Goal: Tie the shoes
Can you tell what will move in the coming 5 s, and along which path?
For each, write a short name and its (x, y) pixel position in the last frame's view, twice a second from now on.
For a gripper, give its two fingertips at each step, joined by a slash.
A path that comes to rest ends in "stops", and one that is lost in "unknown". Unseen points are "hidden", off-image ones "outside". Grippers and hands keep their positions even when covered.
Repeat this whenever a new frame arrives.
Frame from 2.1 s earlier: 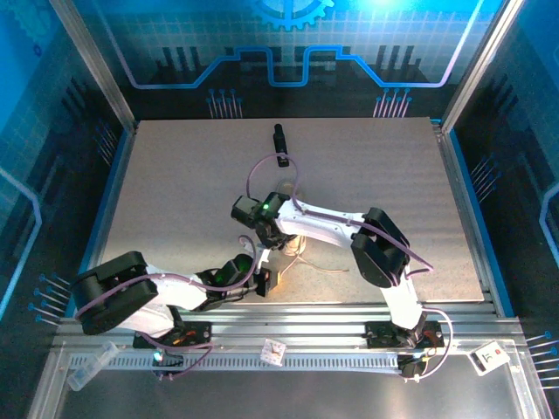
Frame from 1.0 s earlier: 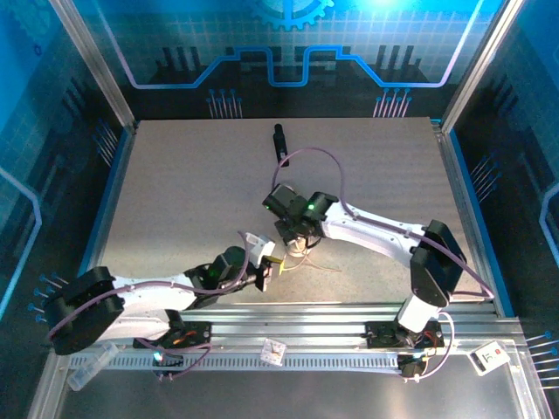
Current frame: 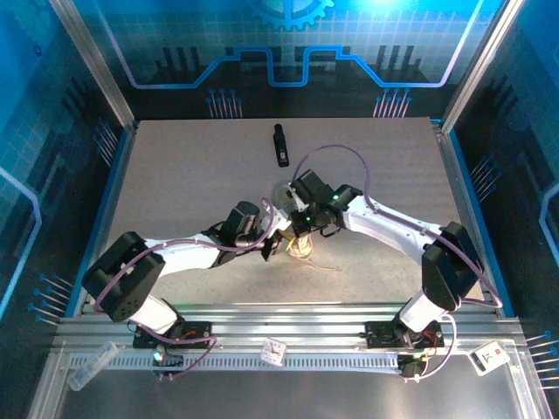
beige shoelace: (304, 245) (304, 244) (304, 243) (304, 243) (304, 243) (304, 243) (302, 234) (301, 234) (300, 234) (298, 228) (296, 222)
robot's left gripper: (291, 241)/(291, 241) (294, 237)/(294, 237) (296, 233)/(296, 233) (296, 234)/(296, 234) (295, 235)/(295, 235) (295, 235)/(295, 235) (278, 220)/(286, 230) (294, 213)/(300, 221) (290, 205)/(290, 205) (285, 200)/(285, 200) (282, 197)/(282, 197)
robot's right gripper: (298, 225)/(298, 225) (293, 226)/(302, 224) (295, 224)/(304, 223) (295, 226)/(305, 226) (297, 224)/(307, 224) (299, 225)/(299, 225) (299, 210)/(299, 210) (293, 210)/(293, 210) (303, 227)/(316, 222) (302, 264)/(317, 253) (306, 261)/(306, 261)

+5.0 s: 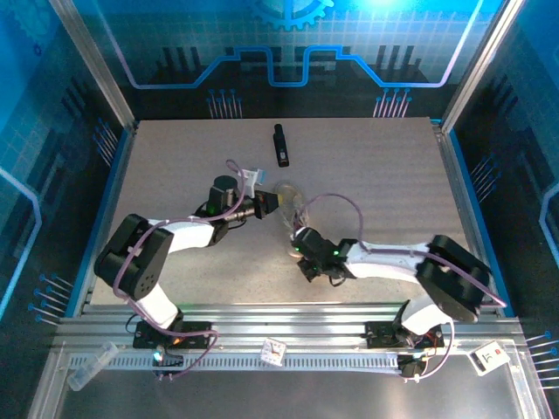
beige shoelace: (296, 222) (293, 207) (290, 213) (290, 215) (290, 217) (292, 222) (293, 225) (293, 225) (293, 224) (295, 220) (297, 219)
robot's left gripper: (281, 197)/(281, 197) (257, 179)/(257, 179) (213, 211)/(213, 211) (203, 224)/(203, 224) (207, 229)/(207, 229) (210, 239)/(219, 234) (259, 222)/(269, 230) (264, 231)/(272, 242) (266, 229)/(266, 229) (276, 211)/(276, 211) (289, 209)/(289, 209)
robot's right gripper: (309, 260)/(309, 260) (339, 216)/(339, 216) (350, 205)/(350, 205) (362, 211)/(362, 211) (356, 216)/(356, 216) (335, 222)/(348, 219) (326, 219)/(339, 214) (322, 220)/(335, 215) (318, 216)/(330, 213) (315, 226)/(327, 224) (333, 223)/(348, 227)

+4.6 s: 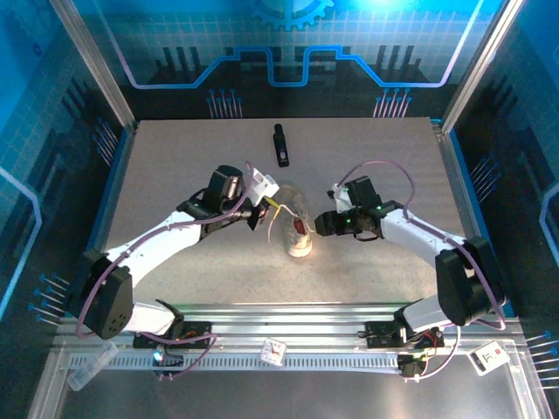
beige shoelace: (295, 220) (298, 219) (300, 218) (302, 216) (289, 218) (282, 226) stops
robot's left gripper: (278, 209)/(278, 209) (290, 208)/(290, 208) (291, 208)/(291, 208) (292, 208)/(292, 208) (286, 216)/(286, 216) (285, 209)/(285, 209) (284, 207)/(284, 207) (285, 206)/(285, 206) (286, 205)/(286, 205) (285, 207)/(285, 207) (289, 212)/(289, 212)
robot's right gripper: (317, 226)/(330, 225) (331, 222)/(346, 227) (319, 222)/(334, 228) (327, 216)/(327, 216) (255, 175)/(257, 174) (299, 162)/(311, 163) (286, 197)/(298, 193) (290, 201)/(302, 199) (290, 206)/(297, 205) (292, 203)/(293, 202) (289, 200)/(291, 199)

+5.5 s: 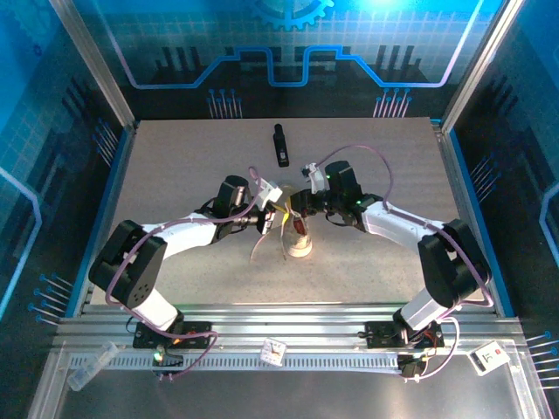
beige shoelace: (283, 226) (282, 224) (281, 223) (282, 223) (282, 223) (282, 224) (281, 223) (282, 216) (296, 219) (303, 217) (301, 222)
robot's left gripper: (287, 215)/(287, 215) (284, 207)/(284, 207) (283, 207)/(283, 207) (283, 206)/(283, 206) (258, 197)/(265, 203) (261, 230)/(269, 235) (260, 233)/(260, 233) (257, 214)/(257, 214) (300, 232)/(300, 232) (321, 225)/(321, 225) (302, 216)/(313, 221)
robot's right gripper: (289, 201)/(289, 201) (289, 203)/(295, 201) (286, 202)/(294, 198) (289, 203)/(289, 203) (292, 209)/(292, 209) (292, 209)/(292, 209) (292, 209)/(292, 209) (293, 210)/(293, 210) (290, 201)/(290, 201) (302, 199)/(302, 199) (294, 204)/(294, 204)

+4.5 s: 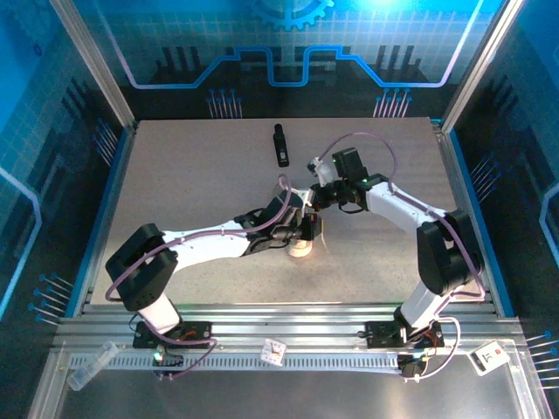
robot's left gripper: (321, 226)/(321, 226) (303, 217)/(314, 222) (278, 206)/(285, 211) (287, 208)/(291, 214) (281, 203)/(287, 209) (282, 205)/(287, 212) (290, 208)/(290, 208) (288, 205)/(288, 205) stops
robot's right gripper: (301, 199)/(301, 199) (294, 204)/(294, 204) (291, 203)/(291, 203) (290, 204)/(290, 204) (289, 204)/(289, 204) (289, 204)/(289, 204) (287, 203)/(291, 200) (302, 202)/(308, 198) (297, 215)/(301, 212) (298, 213)/(298, 213) (301, 208)/(301, 208)

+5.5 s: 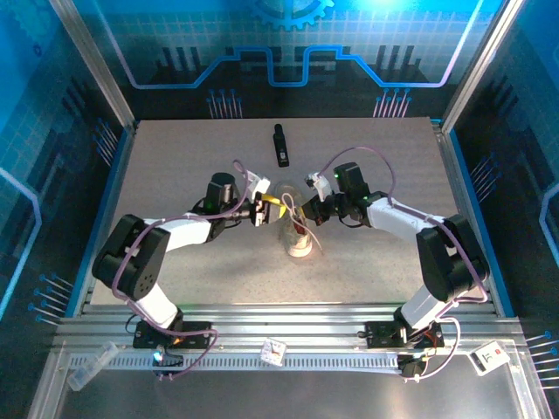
robot's left gripper: (279, 202)/(285, 208) (288, 193)/(292, 213) (294, 206)/(291, 228) (295, 206)/(293, 225) (293, 208)/(291, 227) (293, 211)/(292, 228) (293, 212)/(292, 226) (293, 213)/(292, 229) (294, 215)/(294, 223) (295, 217)/(295, 219) (295, 215)/(295, 216)

